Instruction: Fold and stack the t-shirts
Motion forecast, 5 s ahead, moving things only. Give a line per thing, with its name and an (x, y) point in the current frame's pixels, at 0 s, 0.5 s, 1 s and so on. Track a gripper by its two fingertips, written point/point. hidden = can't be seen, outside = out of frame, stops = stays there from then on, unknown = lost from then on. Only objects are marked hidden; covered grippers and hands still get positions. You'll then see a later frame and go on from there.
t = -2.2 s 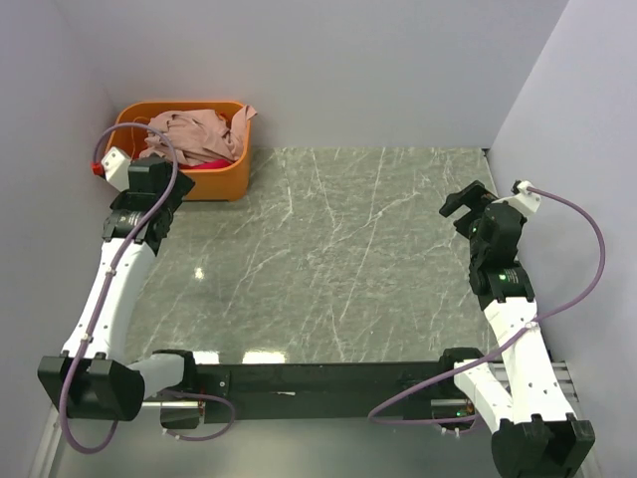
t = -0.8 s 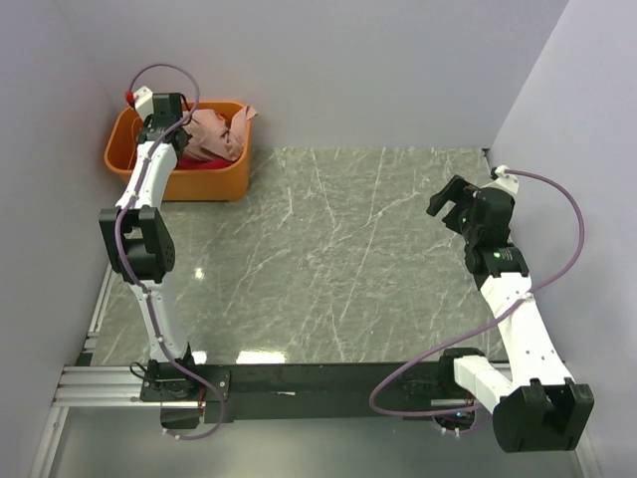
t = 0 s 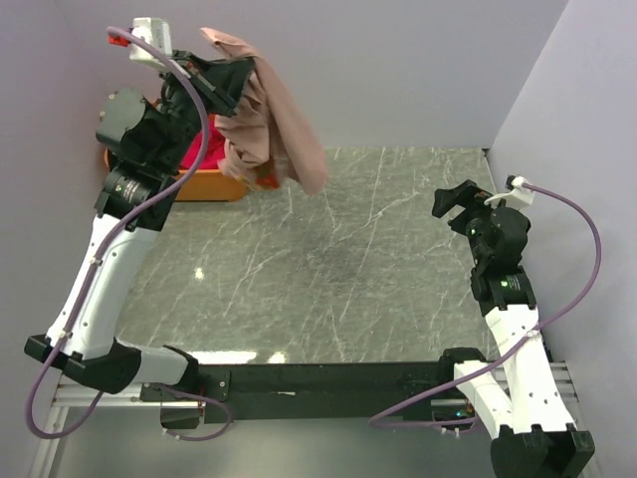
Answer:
dusty pink printed t-shirt: (269, 127) (356, 164) (378, 213) (357, 245) (350, 251) (350, 251) (350, 251) (350, 251) (343, 253) (335, 255) (335, 255)
robot's left gripper: (252, 58)/(252, 58) (389, 100)/(389, 100) (367, 136)/(367, 136) (241, 238)/(272, 225) (285, 271)/(316, 264) (293, 265)/(320, 258) (288, 270)/(306, 263) (292, 260)/(292, 260) (263, 276)/(263, 276) (222, 308)/(249, 287) (268, 285)/(291, 275)
robot's right gripper: (439, 190)/(468, 203) (448, 197)/(475, 215) (466, 200)/(492, 222) (435, 207)/(460, 226) (435, 238)/(459, 257) (435, 250)/(456, 268) (434, 253)/(454, 269) (432, 256)/(452, 272) (429, 269)/(450, 284) stops

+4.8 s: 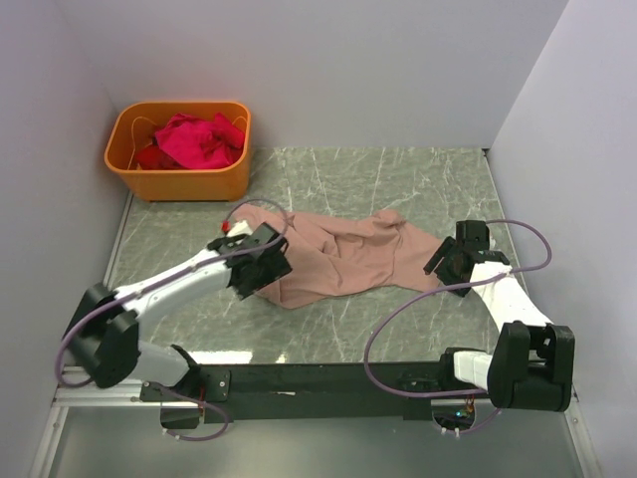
dusty pink printed t-shirt: (335, 255) (335, 255) (335, 253) (334, 250) (356, 208) (384, 187) (405, 203) (377, 239) (366, 252) stops
robot's left gripper: (253, 290)/(283, 273) (271, 290)/(275, 289) (258, 290)/(258, 290) (255, 288)/(255, 288) (245, 197)/(245, 197) (210, 119)/(210, 119) (213, 84)/(213, 84) (274, 131)/(288, 127) (266, 151)/(298, 143) (279, 230)/(310, 225) (272, 235)/(301, 227)
robot's right gripper: (428, 273)/(448, 288) (427, 277)/(447, 292) (420, 282)/(439, 295) (423, 282)/(423, 282) (462, 183)/(462, 183) (585, 102)/(585, 102) outside (489, 109)/(489, 109) (427, 160)/(451, 169) (423, 234)/(446, 246) (410, 219)/(432, 225)

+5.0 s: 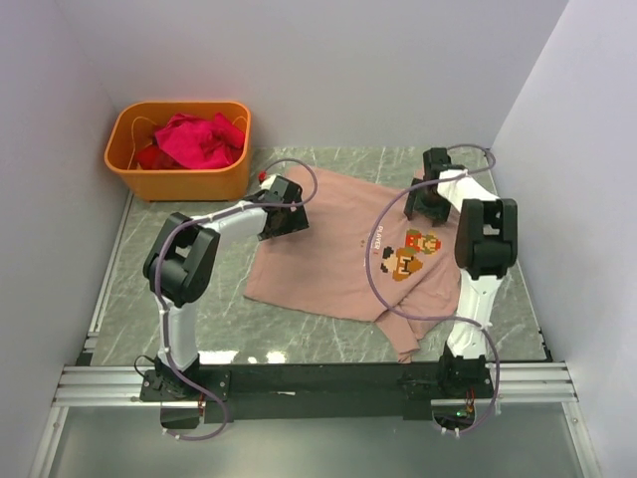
dusty pink printed t-shirt: (365, 253) (362, 225) (366, 225) (366, 225) (366, 225) (366, 225) (366, 225) (366, 227) stops
robot's left gripper: (272, 235)/(301, 227) (271, 215)/(299, 207) (259, 227)/(289, 215) (244, 283)/(268, 268) (252, 276)/(262, 268) (260, 269)/(260, 269) (260, 269)/(260, 269) (257, 271)/(257, 271) (248, 271)/(248, 271) (247, 272)/(247, 272) (252, 268)/(252, 268)
robot's right gripper: (410, 219)/(432, 225) (398, 185)/(419, 187) (417, 217)/(441, 226) (405, 296)/(430, 303) (402, 305)/(425, 313) (403, 316)/(421, 321) (414, 314)/(415, 315) (397, 308)/(397, 308) (344, 324)/(366, 323) (393, 285)/(418, 299) (415, 254)/(438, 269)

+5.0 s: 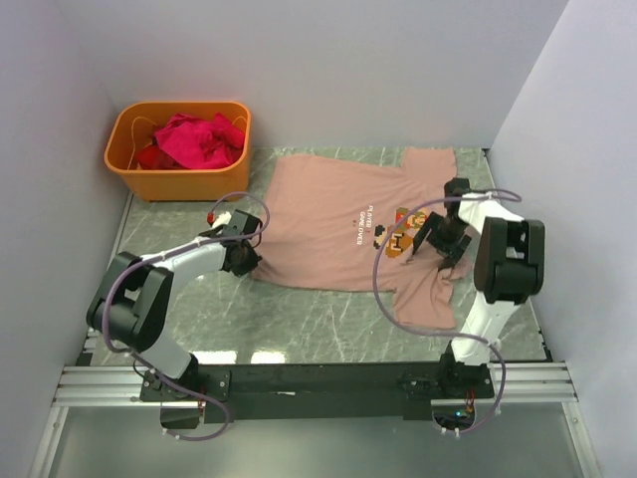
dusty pink printed t-shirt: (368, 230) (367, 219) (366, 221) (364, 222) (366, 215) (409, 180) (378, 178) (378, 254) (365, 254) (368, 250) (366, 255)
robot's left gripper: (252, 268)/(252, 268) (256, 259)/(256, 259) (250, 272)/(250, 272) (251, 274)/(251, 274) (251, 256)/(251, 256) (238, 147)/(238, 147) (167, 97)/(167, 97) (161, 77)/(161, 77) (258, 140)/(258, 140) (276, 164)/(276, 164) (267, 173)/(267, 173)
robot's right gripper: (415, 254)/(438, 269) (432, 227)/(455, 242) (452, 290)/(467, 309) (454, 302)/(456, 305) (465, 260)/(465, 260) (541, 149)/(541, 149) outside outside (514, 138)/(514, 138) (458, 148)/(458, 148) (469, 182)/(469, 182)

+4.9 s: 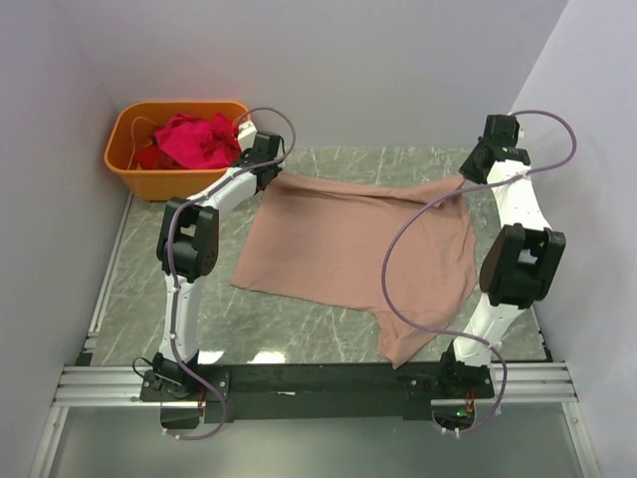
dusty pink printed t-shirt: (366, 253) (364, 261) (362, 264) (361, 264) (362, 264) (369, 248) (375, 238) (376, 237) (376, 237) (376, 237) (368, 238)
robot's left gripper: (268, 171)/(268, 171) (264, 178)/(264, 178) (257, 201)/(262, 198) (246, 212)/(274, 198) (268, 209)/(295, 198) (271, 203)/(297, 191) (273, 186)/(299, 175) (264, 204)/(295, 192) (242, 275)/(269, 258) (255, 267)/(256, 266) (235, 258)/(235, 258)
robot's right gripper: (467, 176)/(467, 176) (474, 209)/(474, 209) (464, 249)/(464, 249) (444, 232)/(465, 254) (435, 216)/(454, 234) (441, 204)/(460, 219) (443, 185)/(462, 199) (455, 188)/(478, 206) (439, 252)/(460, 272) (425, 284)/(446, 303) (406, 311)/(429, 323)

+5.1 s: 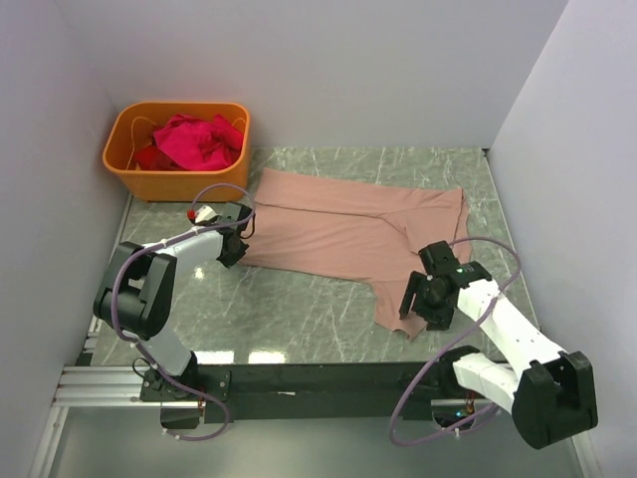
dusty pink printed t-shirt: (365, 239) (365, 239) (365, 239) (365, 236) (362, 229) (360, 219) stops
robot's left gripper: (233, 258)/(233, 258) (233, 258)/(233, 258) (235, 258)/(235, 258) (237, 259)/(237, 259) (243, 238)/(243, 238) (246, 224)/(246, 224) (247, 207)/(247, 207) (250, 202)/(253, 197) (254, 205)/(278, 183) (263, 214)/(289, 196) (258, 212)/(283, 195)
robot's right gripper: (402, 317)/(426, 327) (412, 330)/(429, 337) (402, 335)/(420, 339) (413, 309)/(413, 309) (426, 276)/(426, 276) (436, 235)/(436, 235) (438, 225)/(438, 225) (434, 208)/(434, 208) (418, 192)/(434, 198) (406, 224)/(425, 232) (369, 179)/(386, 186)

